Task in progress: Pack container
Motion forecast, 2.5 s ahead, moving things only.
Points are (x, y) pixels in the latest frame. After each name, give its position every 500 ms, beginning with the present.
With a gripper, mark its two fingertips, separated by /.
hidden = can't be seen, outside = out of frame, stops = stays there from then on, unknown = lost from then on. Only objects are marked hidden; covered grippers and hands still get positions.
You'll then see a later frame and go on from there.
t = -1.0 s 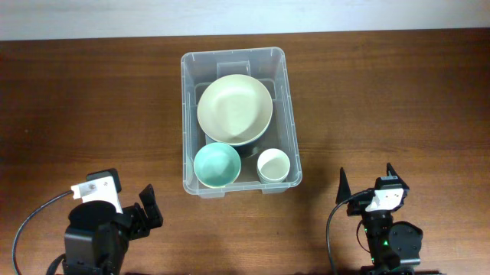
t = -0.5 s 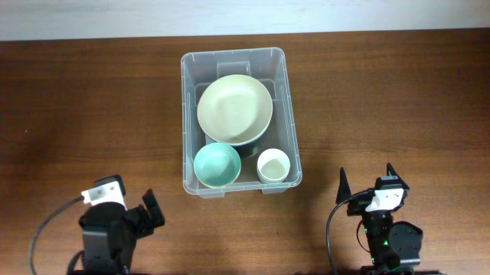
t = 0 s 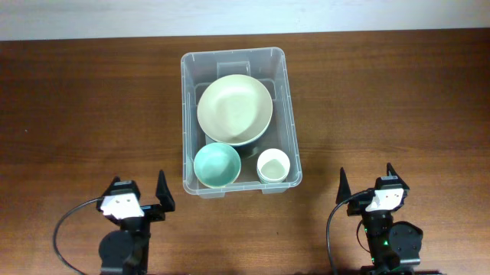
robot's left gripper: (119, 177)/(161, 171) (128, 172)/(171, 176) stops

